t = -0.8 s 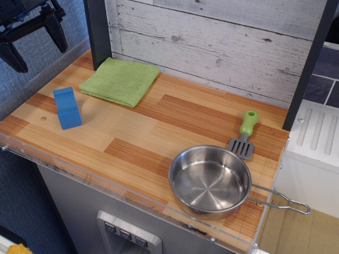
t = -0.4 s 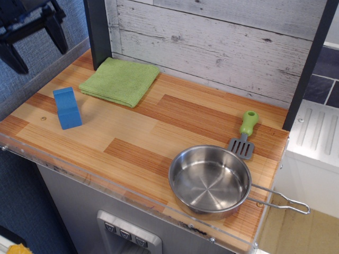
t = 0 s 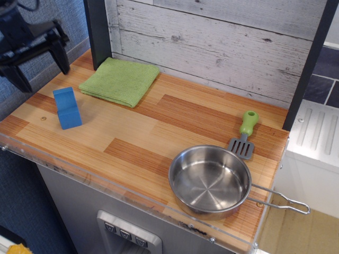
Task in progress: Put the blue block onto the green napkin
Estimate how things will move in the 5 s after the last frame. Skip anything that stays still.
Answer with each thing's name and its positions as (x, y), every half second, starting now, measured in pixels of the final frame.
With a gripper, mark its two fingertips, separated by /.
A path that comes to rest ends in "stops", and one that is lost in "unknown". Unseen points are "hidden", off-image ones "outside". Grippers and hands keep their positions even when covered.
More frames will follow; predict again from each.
blue block: (67, 108) (67, 108) (67, 108) (66, 109) (72, 93) (80, 72) (92, 61) (107, 68) (110, 75) (111, 80) (111, 83)
green napkin: (120, 81) (120, 81) (120, 81) (120, 81) (120, 81) (120, 81) (120, 81) (120, 81) (120, 83) (119, 87) (119, 90)
black robot gripper: (28, 92)/(67, 73) (48, 110)/(84, 95) (54, 122)/(89, 110) (56, 126)/(84, 117) (63, 109)/(90, 100) (72, 89)/(99, 79) (84, 78)/(110, 68) (99, 83)/(122, 74) (102, 93)/(129, 82) (101, 95)/(132, 84) (96, 84)/(129, 71)

